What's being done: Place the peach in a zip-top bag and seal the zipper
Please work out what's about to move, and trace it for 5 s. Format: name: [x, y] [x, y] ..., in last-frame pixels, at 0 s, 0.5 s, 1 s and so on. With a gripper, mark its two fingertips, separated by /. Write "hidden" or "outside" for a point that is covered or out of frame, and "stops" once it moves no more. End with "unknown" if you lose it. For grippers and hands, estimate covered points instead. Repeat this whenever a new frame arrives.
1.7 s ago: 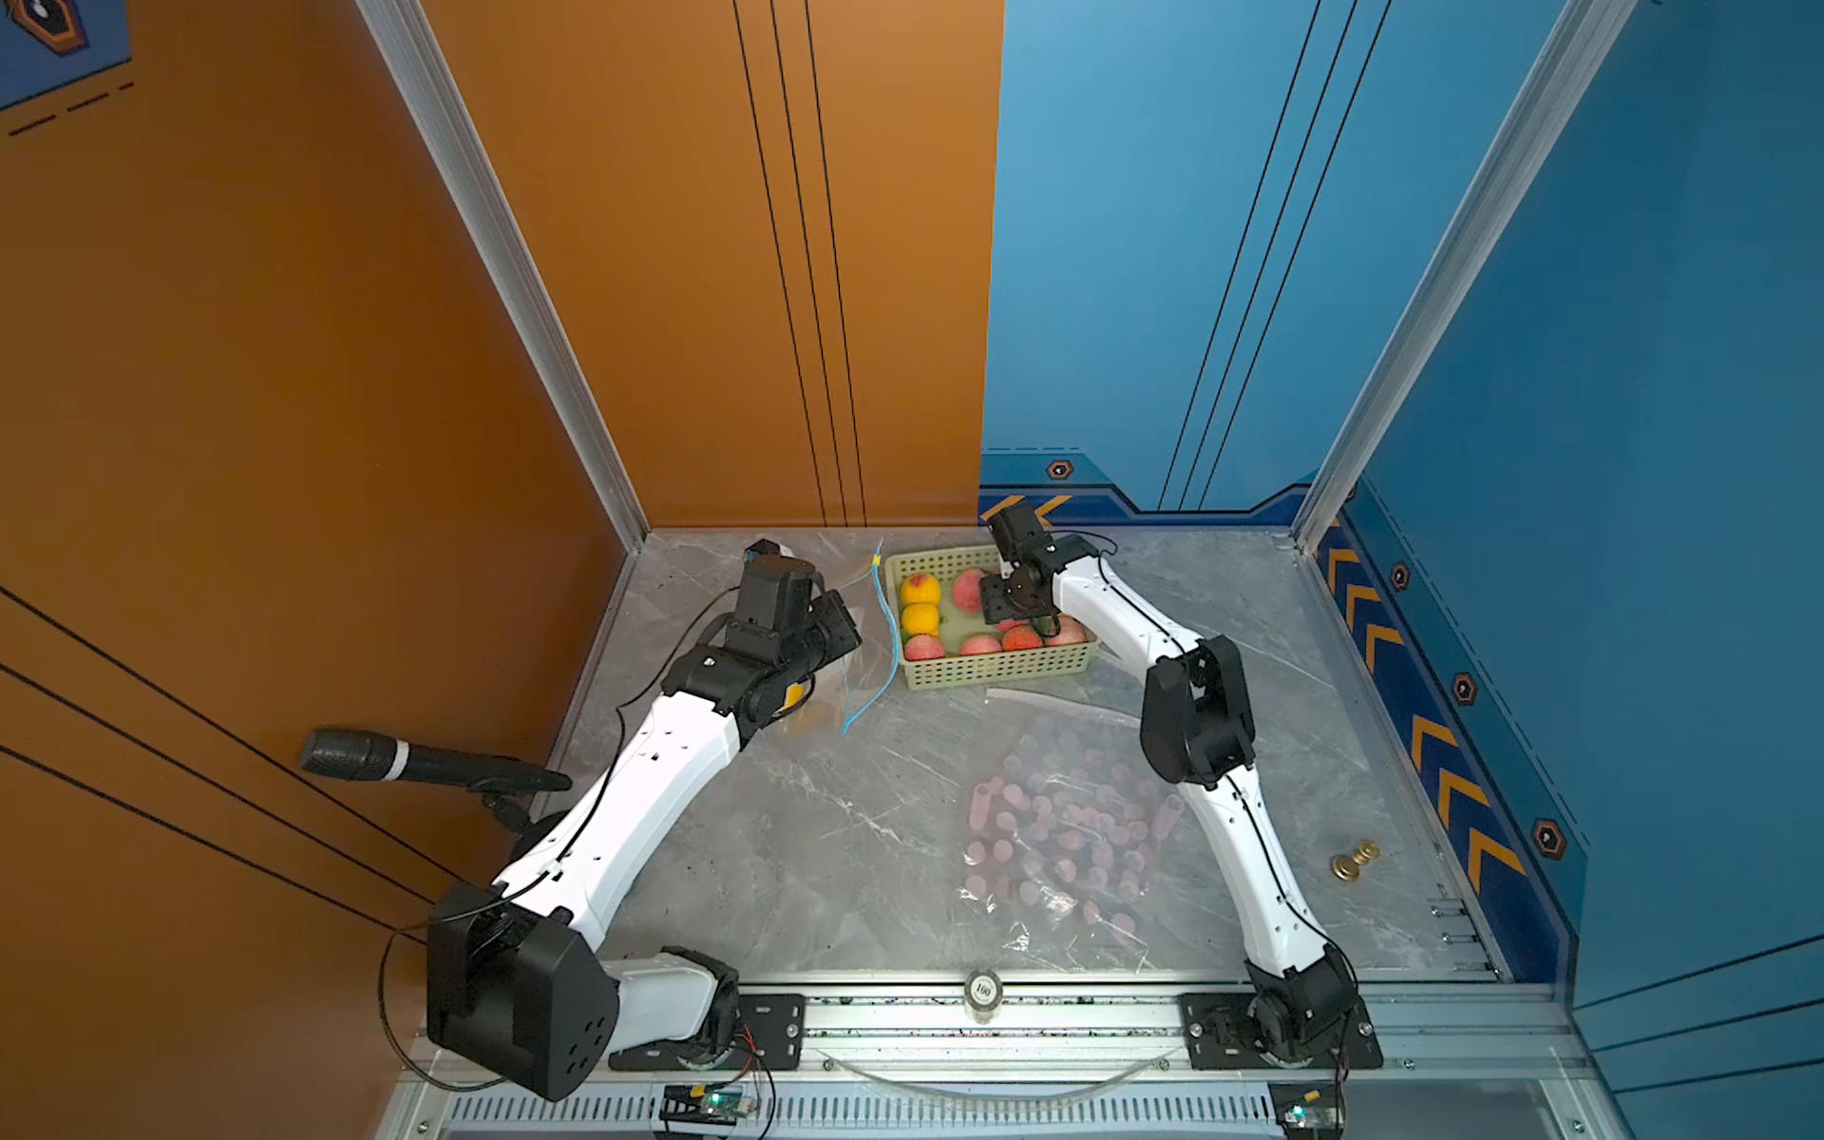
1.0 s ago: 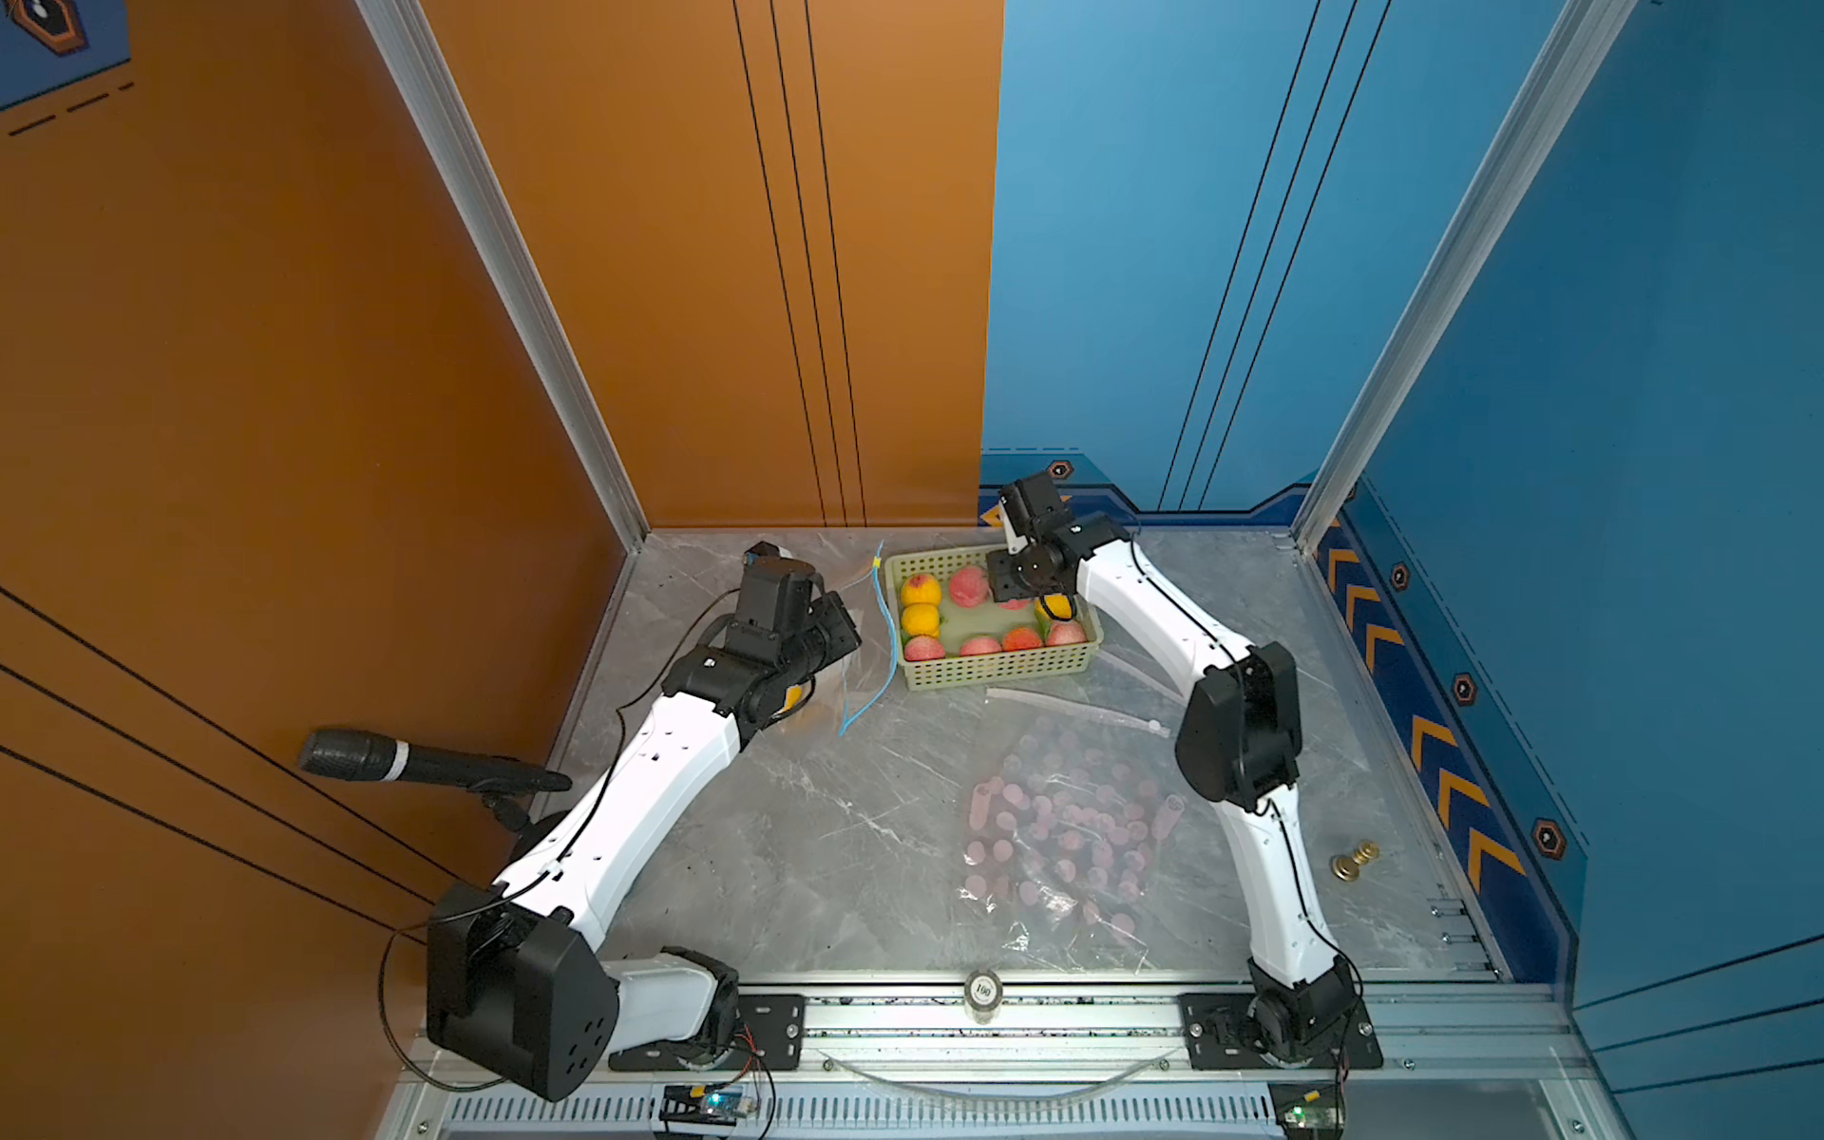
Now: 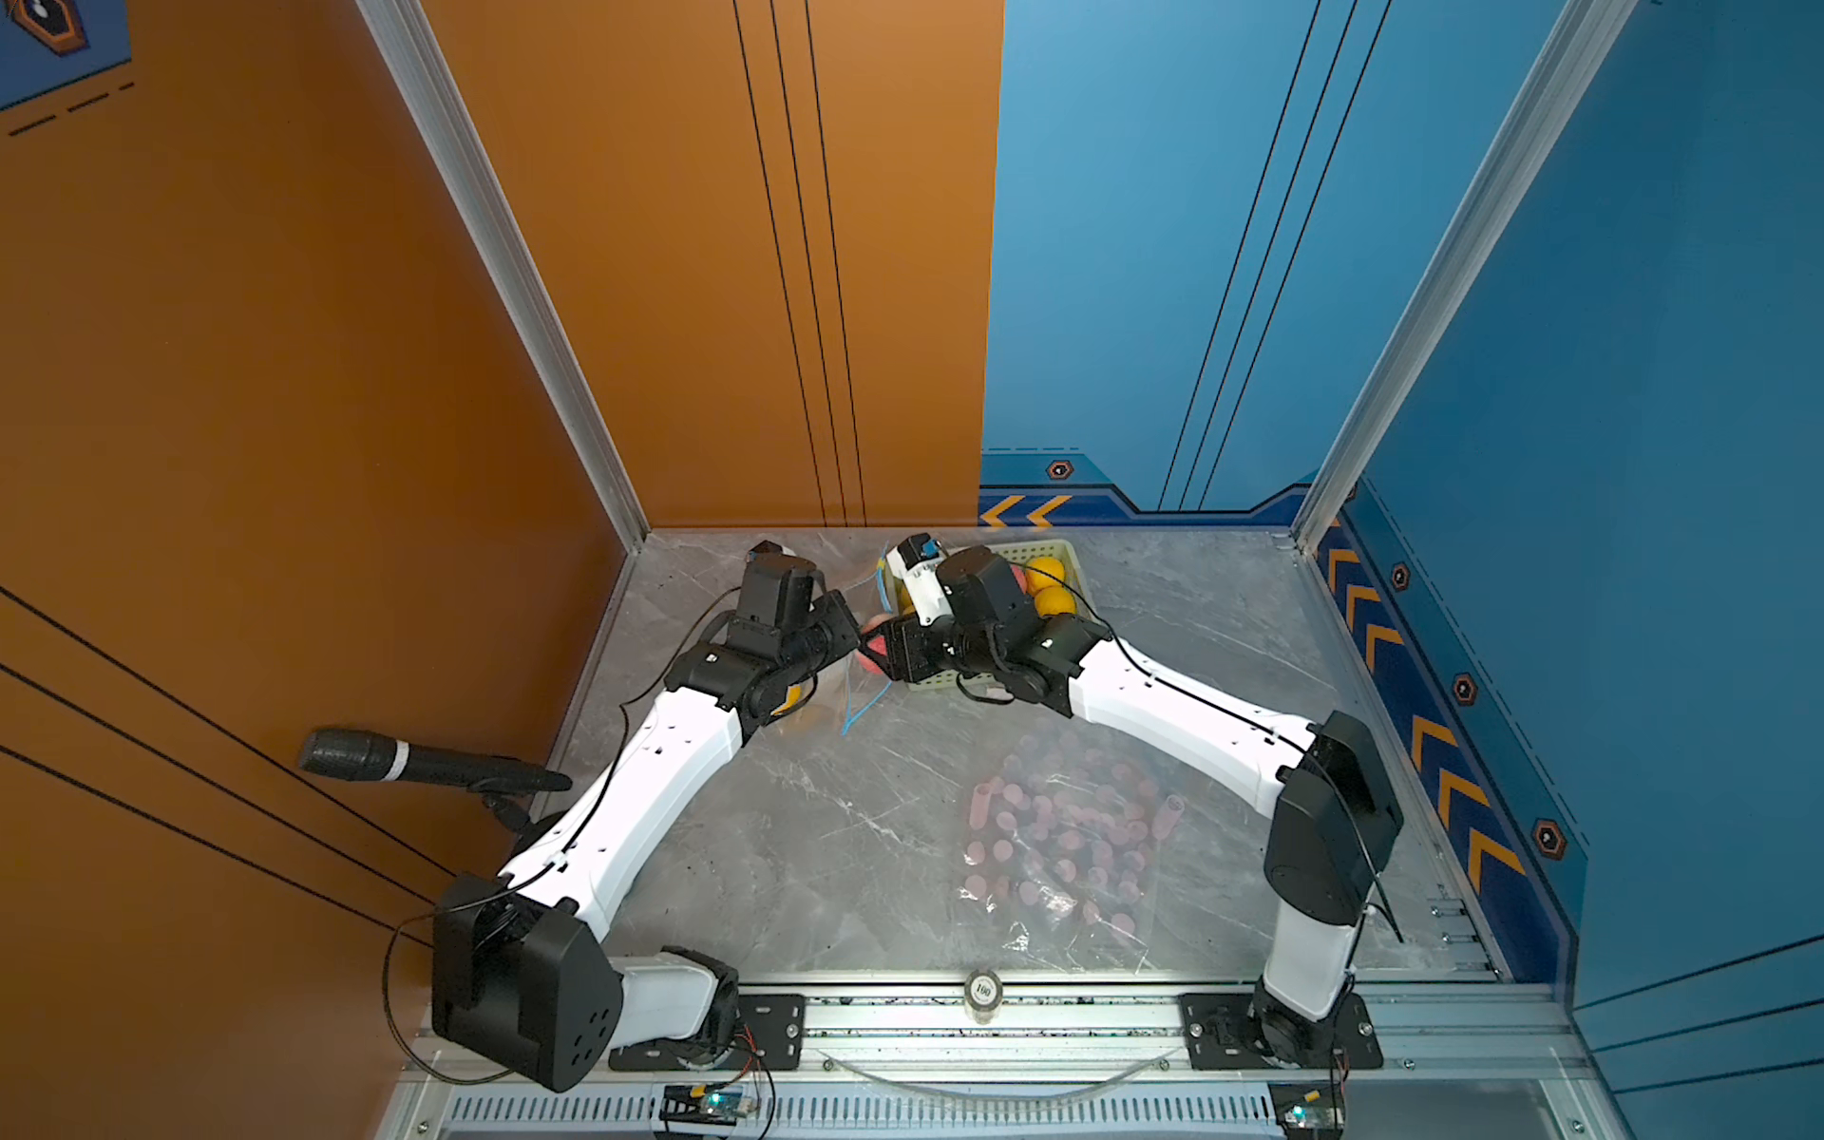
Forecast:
pink peach: [878, 647] [880, 666] [842, 683] [821, 685] stops
orange-red peach: hidden hidden hidden [1020, 638] [1020, 638] [1020, 638] [1020, 638] [1020, 638] [997, 597] [945, 588] [884, 622]
yellow peach: [795, 693] [798, 714] [789, 720] [777, 721] stops
robot's right gripper: [862, 643]/[895, 632] [858, 628]/[901, 615] [862, 632]/[906, 618] [964, 581]/[1002, 580] [1014, 600]/[1055, 600] [1008, 626]/[1051, 624] [1002, 642]/[1039, 640] [1001, 640]/[1036, 638] [998, 615]/[1030, 613] [937, 584]/[968, 580] [850, 624]/[880, 616]

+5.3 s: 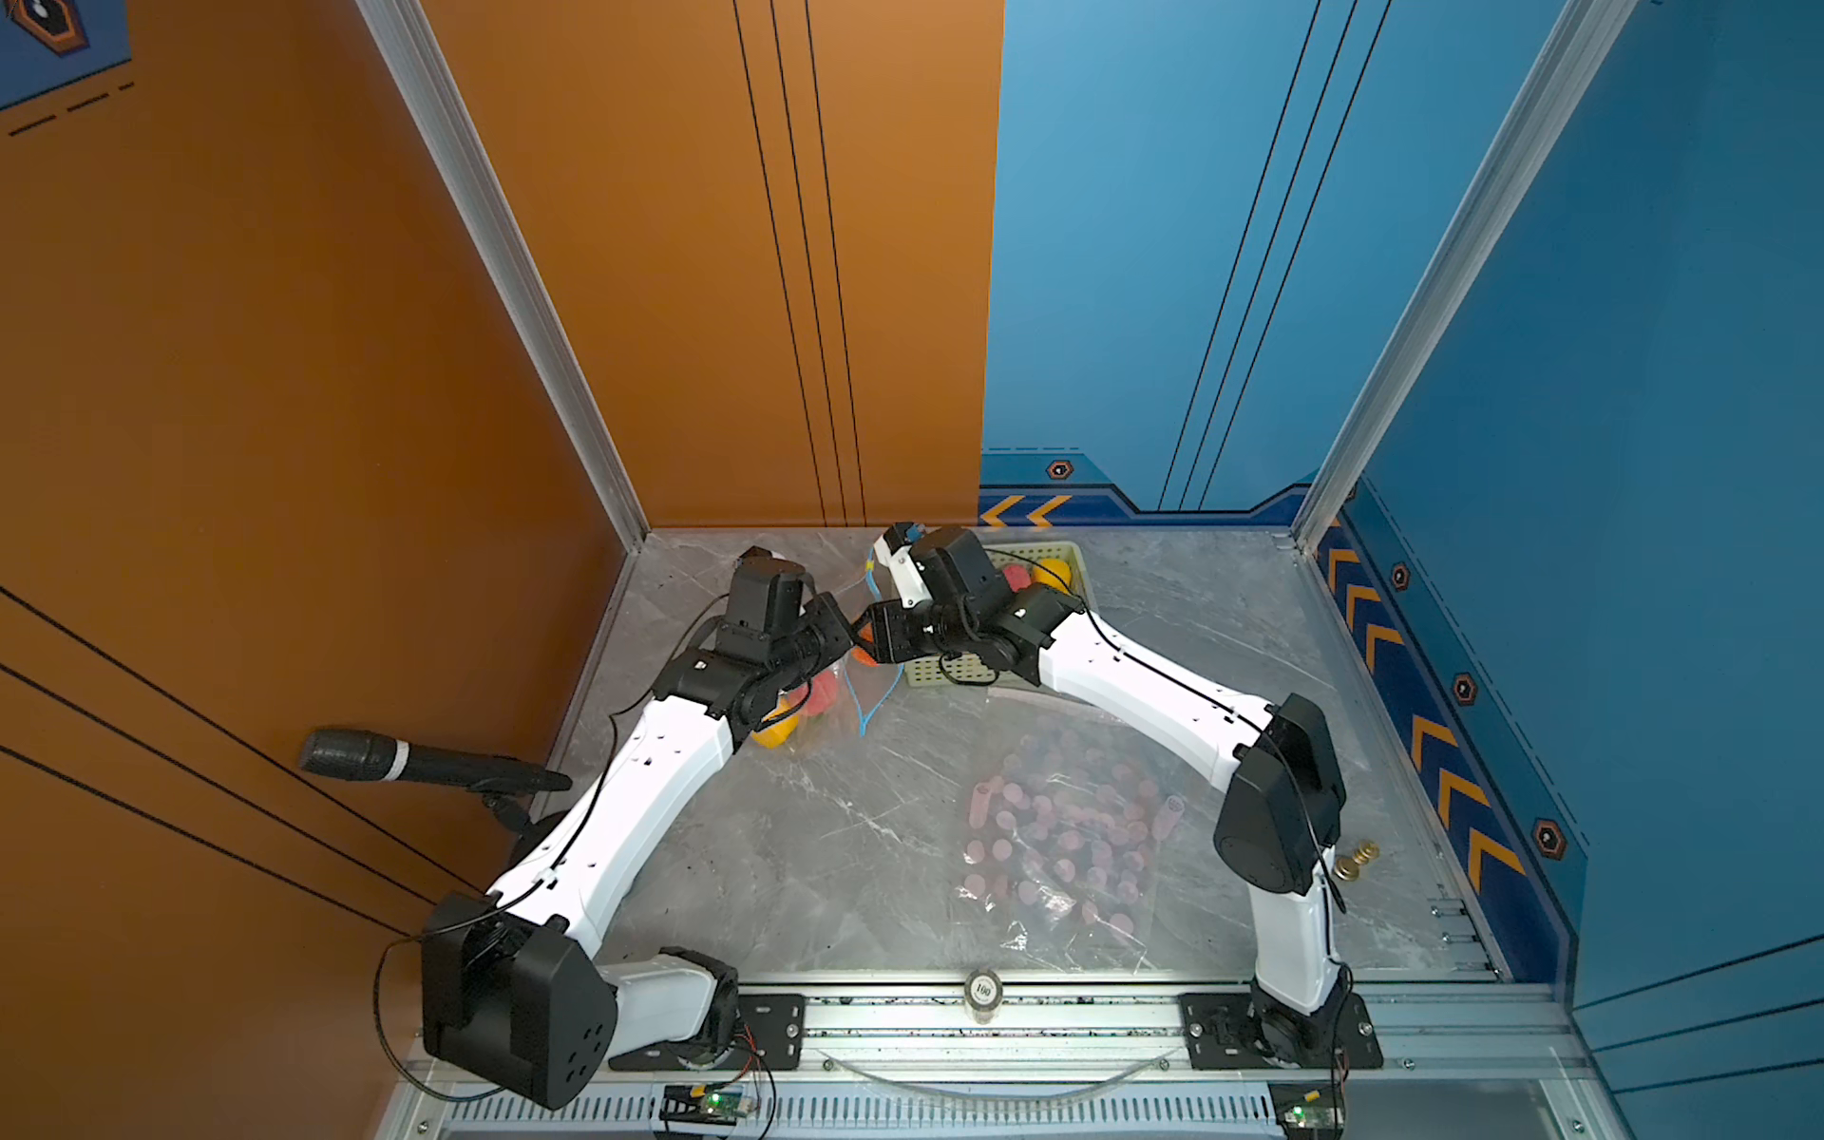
orange-red peach: [863, 633] [863, 634] [859, 640] [839, 660] [819, 680] [806, 697] [805, 707] [804, 718] [804, 724] stops
pink peach: hidden hidden hidden hidden hidden [1065, 636] [1062, 636] [1059, 636] [1055, 636] [1050, 612] [1005, 577]
robot's right gripper: [853, 633]/[883, 627] [858, 638]/[888, 633] [851, 625]/[886, 619] [853, 632]/[899, 623] [983, 551]/[1031, 553] [1035, 606]/[1078, 603] [1045, 629]/[1088, 625] [1040, 638]/[1081, 634] [1034, 637]/[1074, 632] [1031, 622]/[1067, 618] [995, 561]/[1034, 558]

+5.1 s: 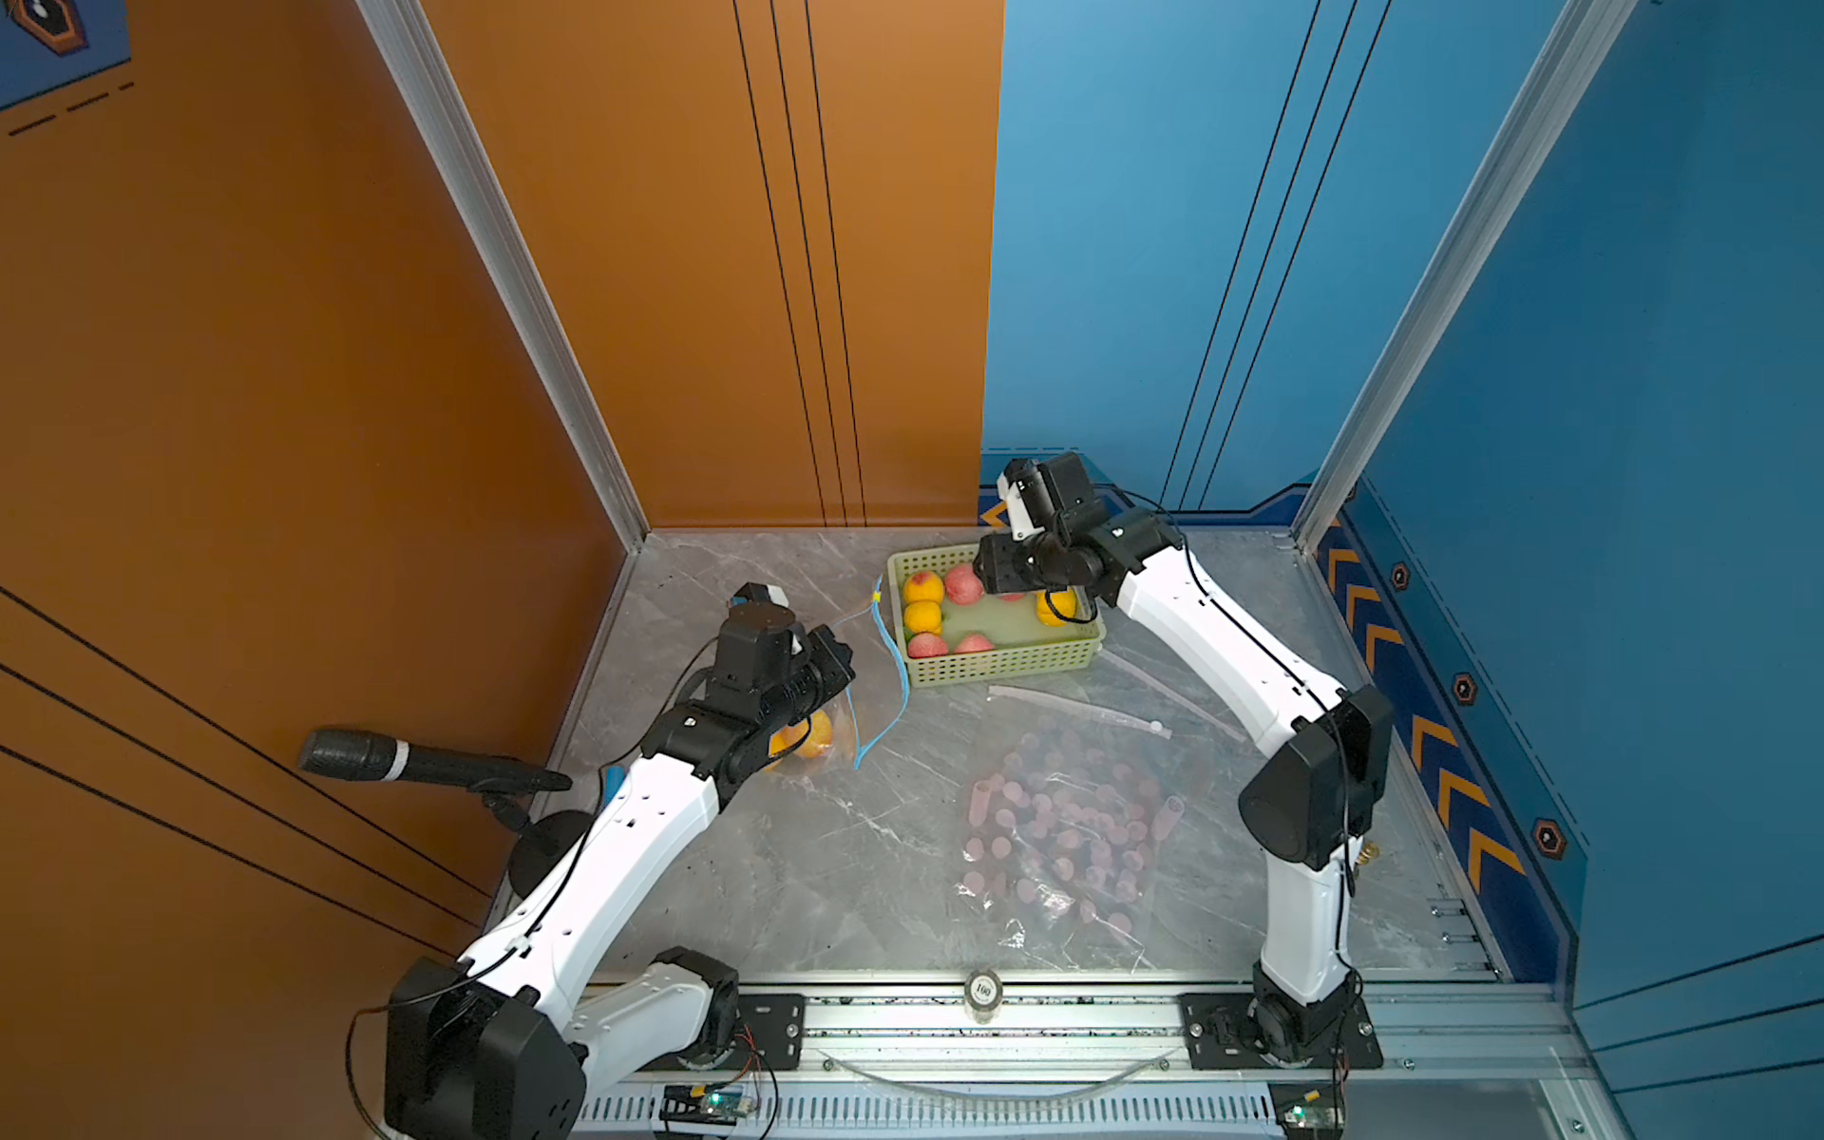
clear zip-top bag with blue zipper: [835, 690] [849, 687] [858, 670] [858, 670] [861, 670] [863, 667] [863, 667] [868, 665] [881, 655] [863, 669] [906, 669]
pink peach: hidden hidden [812, 710] [812, 710] [815, 707] [815, 707] [815, 707] [819, 703] [864, 706] [845, 695] [869, 718]
orange-red peach: [812, 732] [826, 730] [855, 715] [858, 715] [849, 704] [849, 704] [849, 704] [854, 702] [876, 687] [881, 677] [911, 693]
pink peach: [995, 570] [895, 630] [892, 633] [895, 636] [866, 718] [866, 721] [864, 721] [868, 717] [874, 724] stops
yellow peach: [781, 741] [789, 744] [818, 741] [821, 741] [818, 741] [815, 741] [815, 741] [822, 741] [862, 739] [888, 734] [925, 741]
robot's left gripper: [849, 651]/[850, 650] [867, 642]/[869, 641] [875, 621]/[875, 620] [877, 622]/[878, 621] [877, 621]/[878, 620] [877, 621]/[878, 620] [876, 622]/[877, 622] [878, 614]/[879, 613] [870, 619]/[871, 619] [770, 627]/[793, 601] [704, 646]/[737, 617]
robot's right gripper: [977, 568]/[1015, 564] [882, 628]/[918, 616] [880, 633]/[917, 622] [883, 630]/[928, 618] [883, 634]/[933, 619] [929, 615]/[968, 609] [917, 660]/[955, 660] [912, 668]/[938, 670] [920, 641]/[922, 641] [924, 608]/[925, 607] [946, 615]/[948, 614]

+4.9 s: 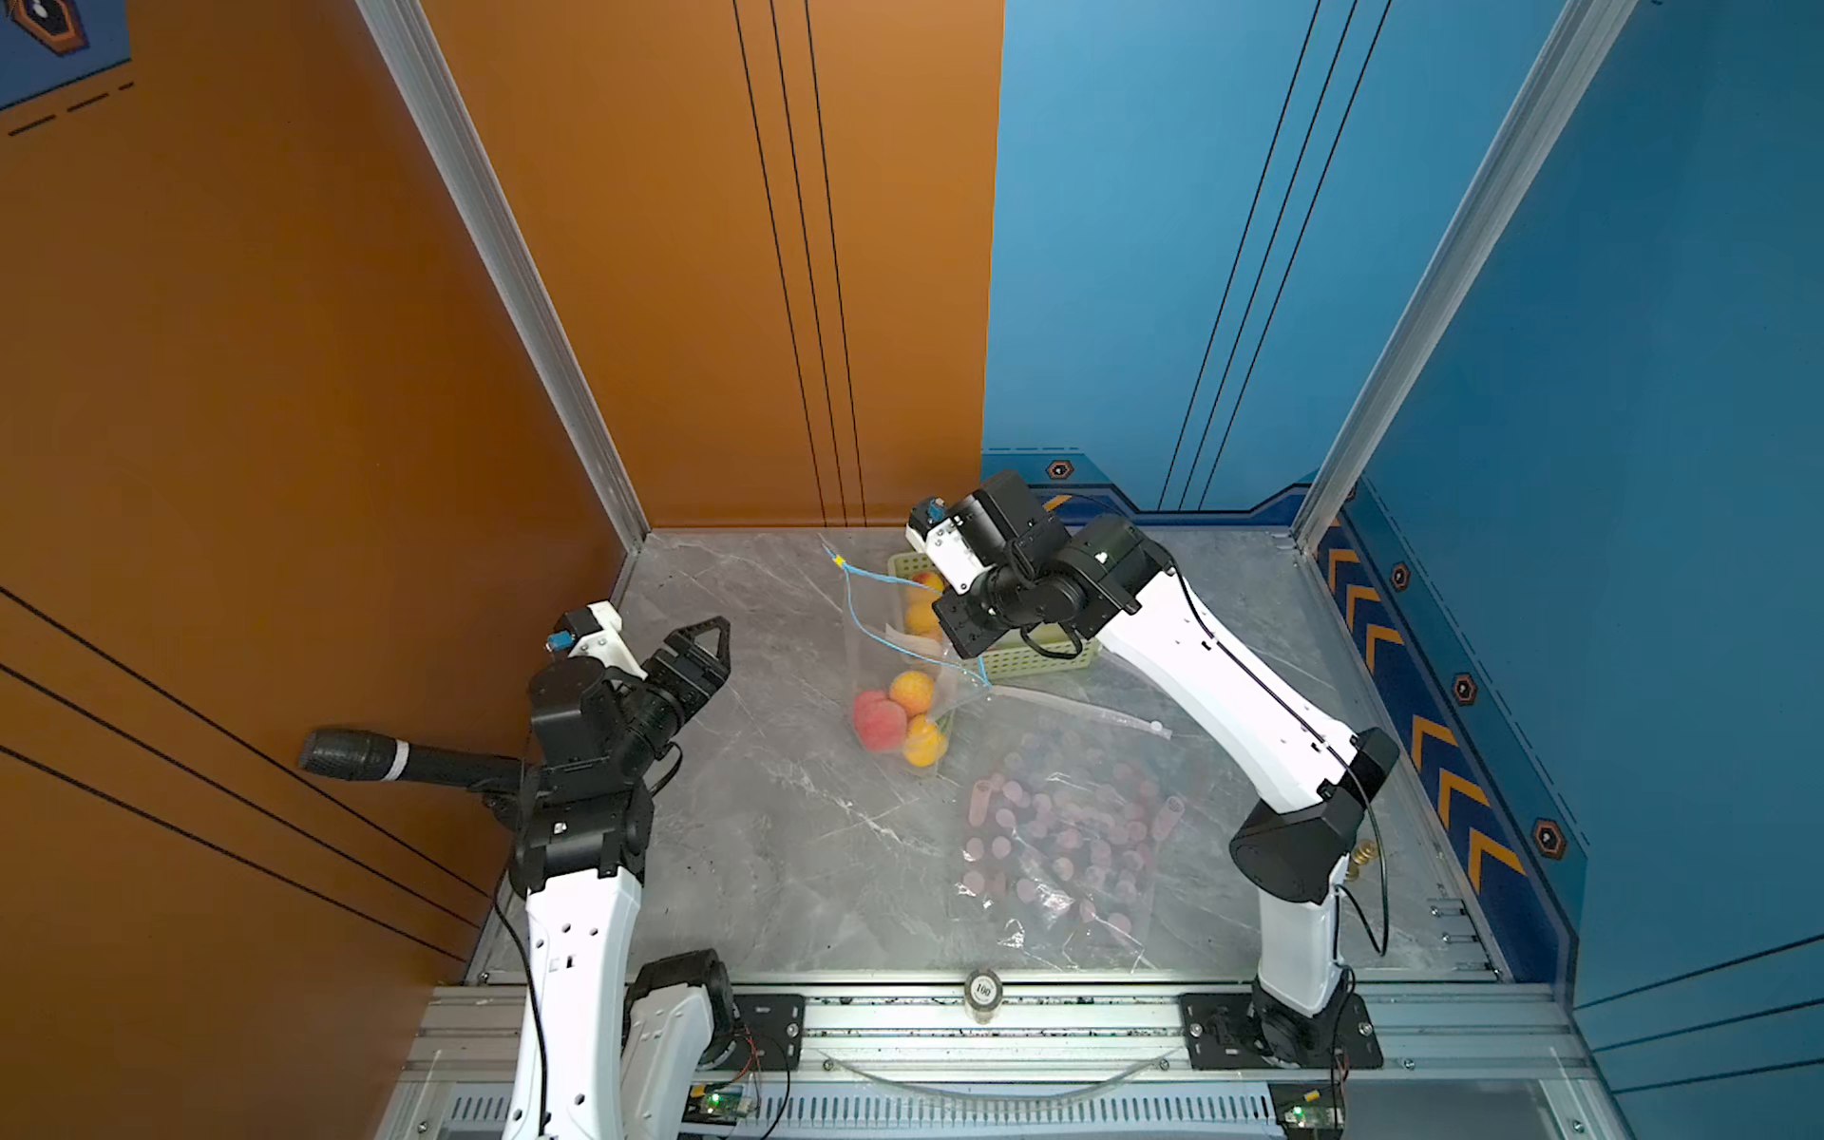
clear zip-top bag with blue zipper: [906, 667] [904, 677] [905, 683] [915, 687] [921, 690] [915, 697] [909, 706] stops
pink peach: [869, 715] [869, 728] [871, 734] [881, 740] [886, 744] [888, 755] [887, 770] stops
orange-red peach: [912, 693] [906, 695] [903, 697] [905, 698] [906, 698] [903, 707] [896, 719] stops
pink peach: [884, 724] [892, 736] [898, 741] [913, 744] [921, 747] [924, 750] [924, 758] stops
robot's left gripper: [694, 656]/[726, 623] [728, 604]/[776, 611] [775, 621]/[806, 657] [792, 617]/[821, 658] [828, 648]/[833, 659] [837, 662]/[838, 663] stops
robot's right gripper: [947, 617]/[948, 616] [940, 618]/[941, 616] [943, 616]/[944, 614] [945, 625]/[946, 624] [947, 626]/[947, 624] [946, 631]/[957, 611] [909, 616]/[927, 583] [853, 637]/[863, 613] [843, 658]/[850, 635] [833, 670]/[839, 647] [836, 665]/[838, 657]

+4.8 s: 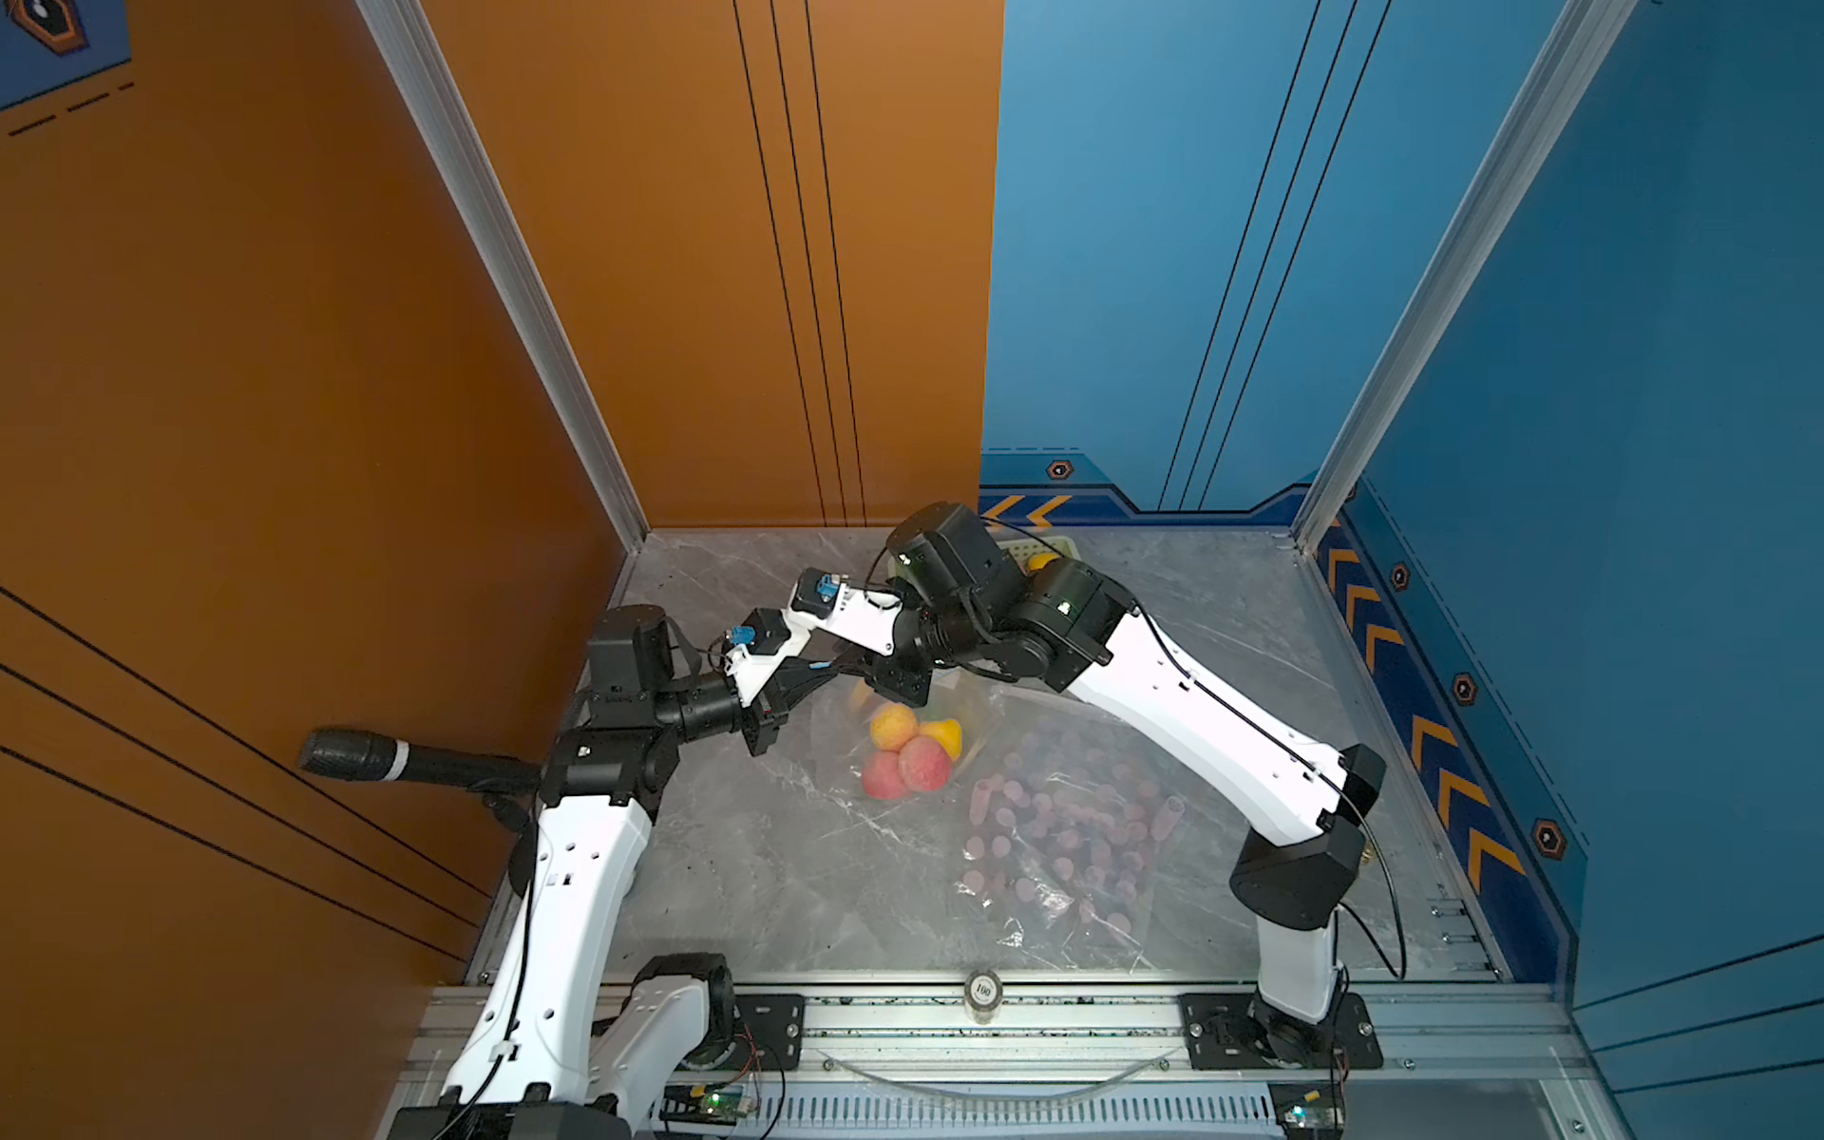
clear zip-top bag with blue zipper: [903, 712] [903, 712] [899, 712] [890, 711] [881, 710] [861, 701] [849, 696] [820, 670] [760, 609] [725, 544] [735, 539]
pink peach: [886, 775] [881, 767] [876, 762] [867, 760] [858, 758] [839, 758] [828, 756] [787, 736] [714, 686] [691, 623] hidden
orange-red peach: [892, 724] [898, 721] [895, 716] [889, 715] [881, 715] [864, 715] [851, 713] [807, 695] [726, 649] [688, 589] hidden
pink peach: [923, 764] [918, 767] [911, 762] [902, 760] [892, 758] [874, 755] [863, 750] [826, 728] [756, 673] [728, 601] [746, 583]
yellow peach: [940, 738] [943, 744] [939, 744] [931, 744] [923, 744] [906, 745] [894, 742] [851, 722] [772, 674] [733, 638] hidden
robot's left gripper: [836, 670]/[837, 671] [835, 669]/[835, 670] [825, 655]/[826, 656] [809, 646]/[810, 647] [790, 637]/[791, 638] [767, 624]/[768, 625] [752, 617]/[753, 618] [743, 610]/[745, 610] [679, 527]/[680, 527] [638, 467]/[639, 466] [701, 541]/[703, 540]
robot's right gripper: [834, 668]/[839, 652] [838, 663]/[839, 659] [845, 654]/[846, 650] [859, 650]/[860, 646] [890, 645]/[891, 642] [927, 644]/[929, 640] [960, 636]/[962, 633] [950, 653]/[970, 616] [1003, 560]/[1060, 521] [1010, 567]/[1070, 538] [1005, 586]/[1061, 562]

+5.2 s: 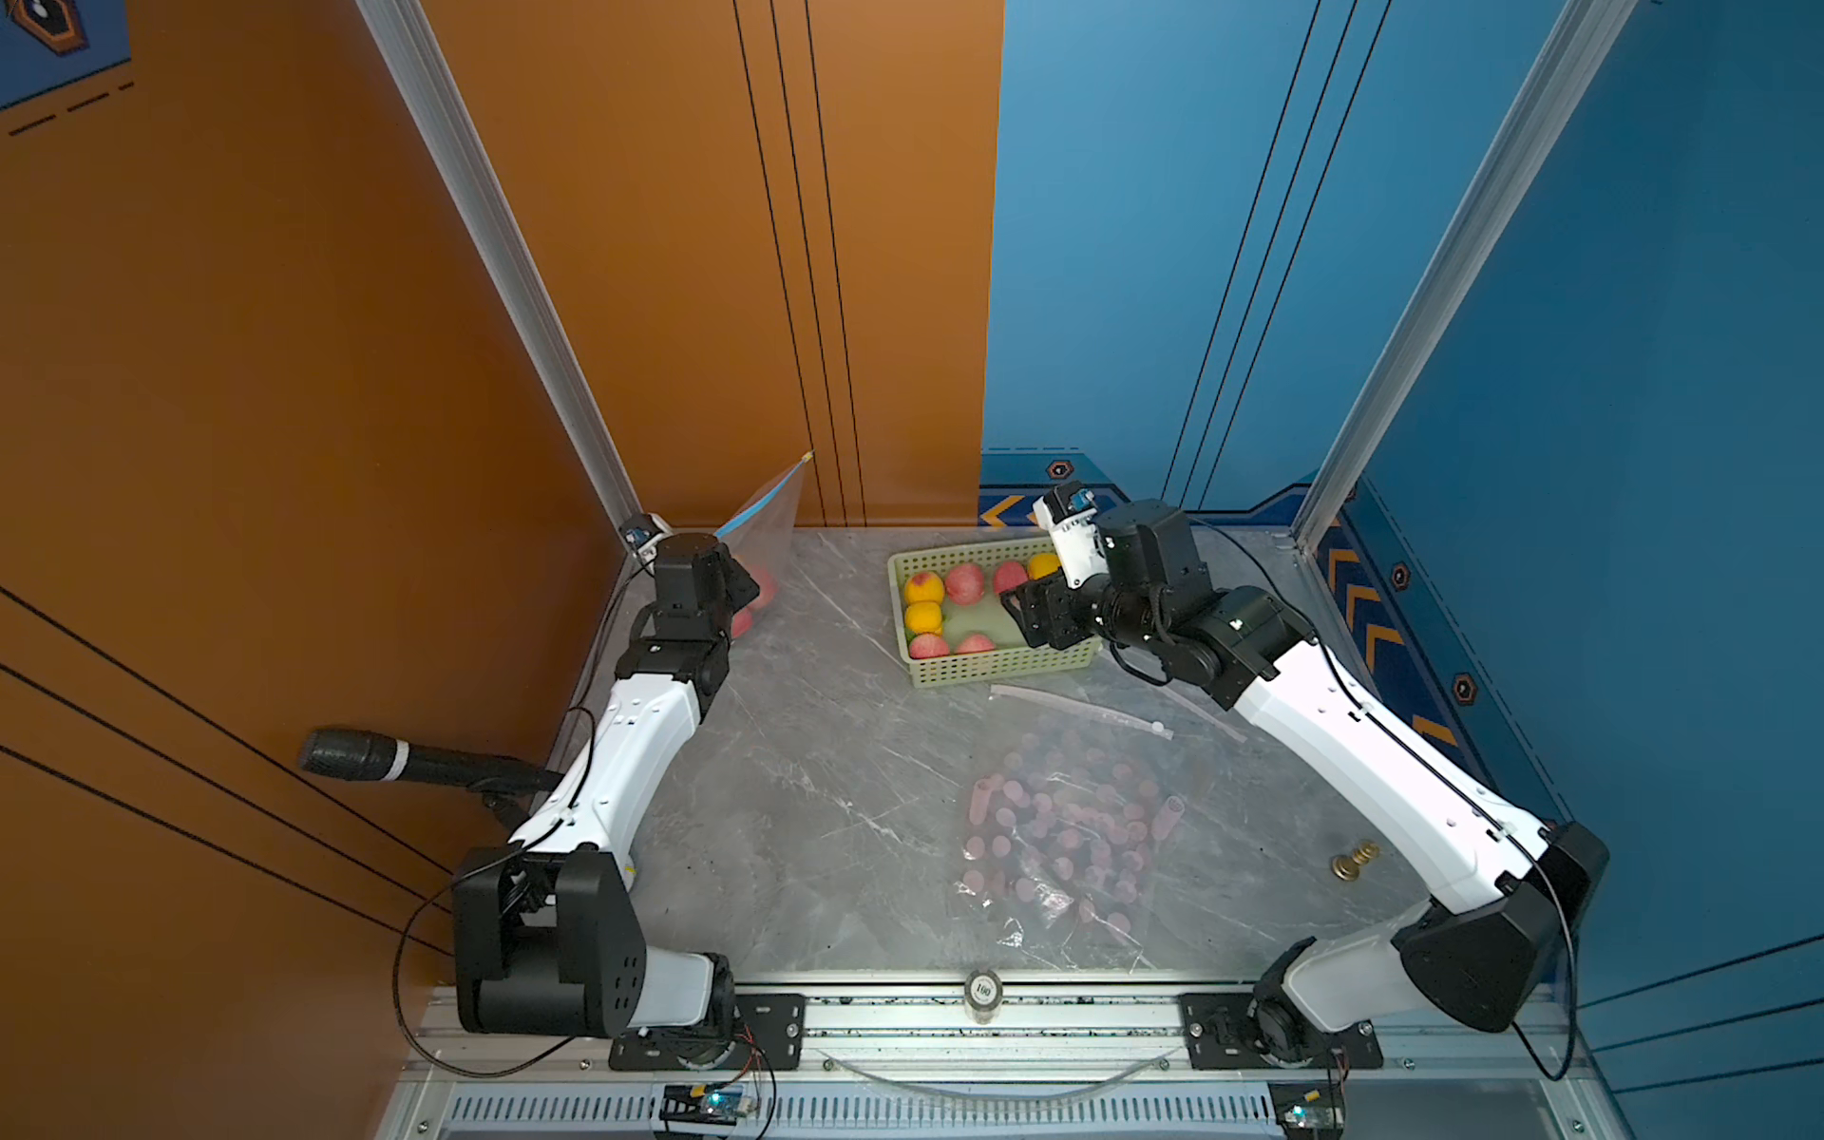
clear zip-top bag with blue zipper: [741, 553] [755, 553] [795, 570] [804, 583] stops
pink-dotted zip-top bag: [1069, 826] [1069, 826] [1069, 826] [1069, 826] [1061, 819] [1057, 805] [1064, 788] [1074, 781] [1083, 782] [1091, 783] [1073, 772]
robot's left gripper: [711, 566]/[712, 565] [712, 600]/[761, 555] [704, 601]/[760, 558] [740, 668]/[798, 630] [769, 679]/[828, 645] [781, 682]/[839, 648] [891, 626]/[951, 640] [1003, 589]/[1030, 641] [1037, 622]/[1049, 670] [1044, 656]/[1045, 659] [1032, 653]/[1032, 654]
robot's right gripper: [1004, 597]/[1059, 574] [1018, 604]/[1079, 584] [1104, 653]/[1170, 659] [1162, 755]/[1202, 775] [1141, 781]/[1172, 798] [1135, 762]/[1136, 763] [1115, 694]/[1116, 693] stops

